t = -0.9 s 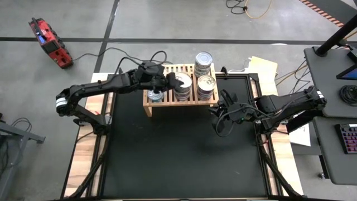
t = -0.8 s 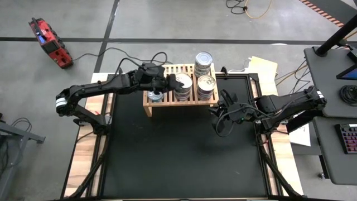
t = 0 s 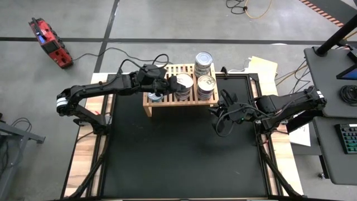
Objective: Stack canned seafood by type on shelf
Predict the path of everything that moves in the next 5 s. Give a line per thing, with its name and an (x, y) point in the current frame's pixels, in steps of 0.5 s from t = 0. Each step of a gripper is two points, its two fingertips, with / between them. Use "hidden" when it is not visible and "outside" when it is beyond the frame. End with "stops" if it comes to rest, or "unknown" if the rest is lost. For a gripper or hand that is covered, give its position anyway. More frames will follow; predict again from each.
left gripper: (186, 87)/(189, 90) (185, 87)/(188, 91) (185, 86)/(189, 90) (179, 88)/(184, 95) (173, 89)/(180, 100) (165, 92)/(169, 106) (155, 95)/(156, 111) (145, 98)/(143, 114) (134, 100)/(132, 114) (133, 103)/(131, 116) (137, 106)/(137, 119)
right gripper: (208, 109)/(210, 113) (208, 109)/(210, 113) (208, 109)/(210, 113) (205, 110)/(207, 113) (202, 110)/(204, 113) (207, 112)/(209, 114) (215, 115)/(216, 117) (224, 116)/(225, 118) (237, 115)/(237, 117) (233, 117)/(233, 119) (229, 115)/(229, 117)

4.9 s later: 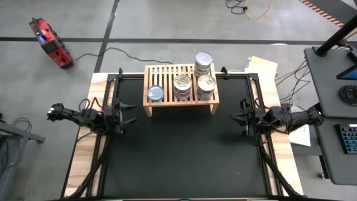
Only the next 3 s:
left gripper: (137, 106)/(137, 119) (138, 107)/(139, 119) (139, 108)/(140, 121) (141, 109)/(141, 122) (142, 111)/(143, 123) stops

